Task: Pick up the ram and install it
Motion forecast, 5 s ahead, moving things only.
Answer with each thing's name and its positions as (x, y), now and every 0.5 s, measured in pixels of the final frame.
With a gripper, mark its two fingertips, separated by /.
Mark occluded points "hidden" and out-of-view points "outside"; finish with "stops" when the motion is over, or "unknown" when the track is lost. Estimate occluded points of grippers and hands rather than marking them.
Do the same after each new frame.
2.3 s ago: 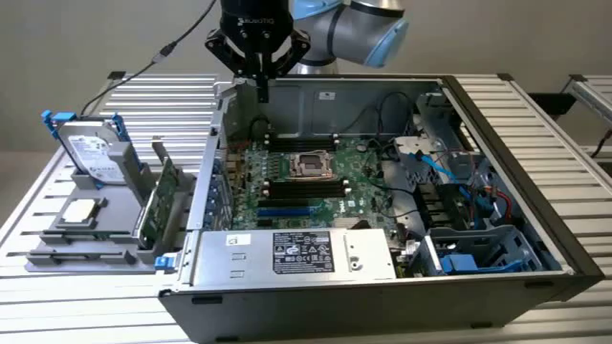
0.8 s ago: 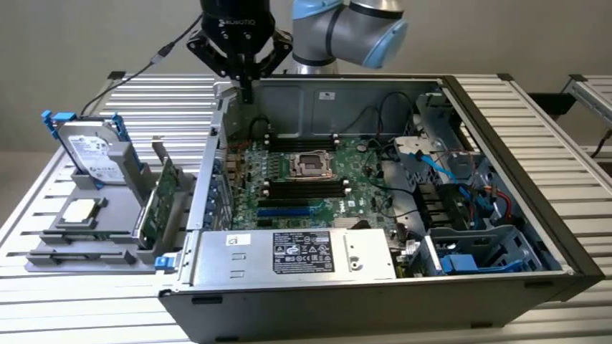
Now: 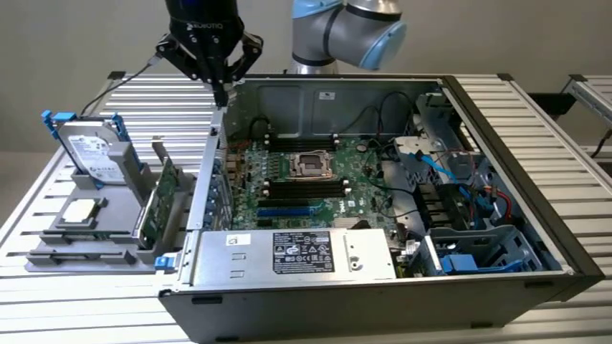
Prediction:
gripper: (224, 102)/(223, 102) (208, 104)/(207, 104) (192, 108)/(191, 108) (175, 113)/(174, 113) (157, 119)/(157, 119) (140, 125)/(140, 125) (123, 131)/(122, 131) (105, 138)/(105, 138) (87, 145)/(87, 145) (69, 152)/(68, 152) (52, 158)/(51, 158)

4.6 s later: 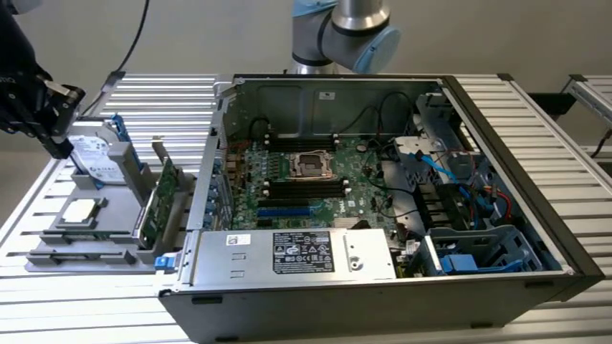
gripper: (65, 153)/(65, 153) (50, 158)/(50, 158) (50, 158)/(50, 158) (50, 158)/(50, 158) (50, 158)/(50, 158) (50, 159)/(50, 159) (50, 160)/(50, 160) stops

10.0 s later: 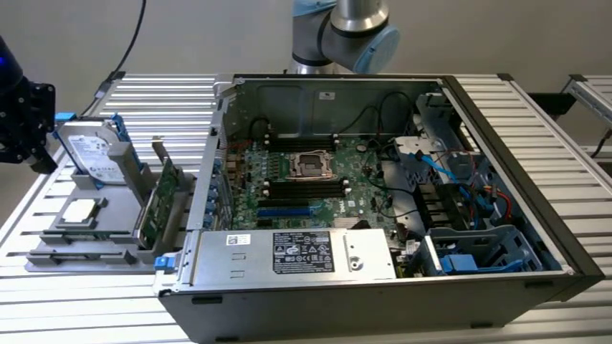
gripper: (46, 170)/(46, 170) (47, 169)/(45, 171) (52, 166)/(42, 178) (53, 173)/(43, 185) (52, 182)/(42, 195) (51, 191)/(41, 203) (52, 198)/(43, 211) (53, 204)/(45, 217) (55, 209)/(47, 222) (58, 213)/(51, 226) (62, 217)/(55, 230)

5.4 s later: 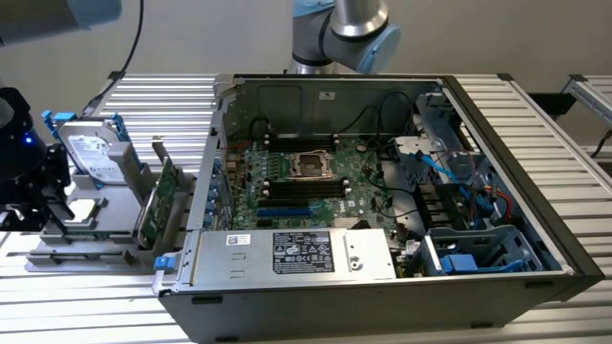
gripper: (65, 219)/(58, 232) (70, 223)/(63, 235) (73, 226)/(66, 239) (76, 230)/(70, 242) (79, 233)/(72, 246) (81, 237)/(74, 250) (83, 241)/(77, 253) (85, 245)/(79, 257) (87, 248)/(81, 260) (90, 251)/(84, 263) (91, 253)/(86, 265)

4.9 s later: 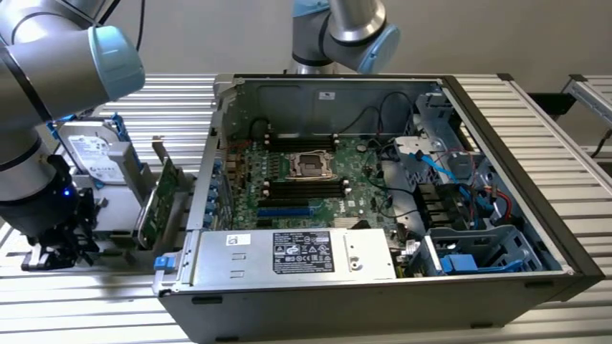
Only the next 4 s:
green RAM stick: (80, 256) (80, 256) (80, 256) (80, 256) (80, 256) (80, 256) (77, 253) (72, 247) (66, 242)
gripper: (91, 253)/(86, 265) (92, 252)/(86, 265) (90, 256)/(88, 261) (89, 257)/(88, 260) (89, 257)/(88, 260) (89, 257)/(88, 260) (87, 255)/(86, 257) (82, 249)/(80, 252) (74, 242)/(73, 244)

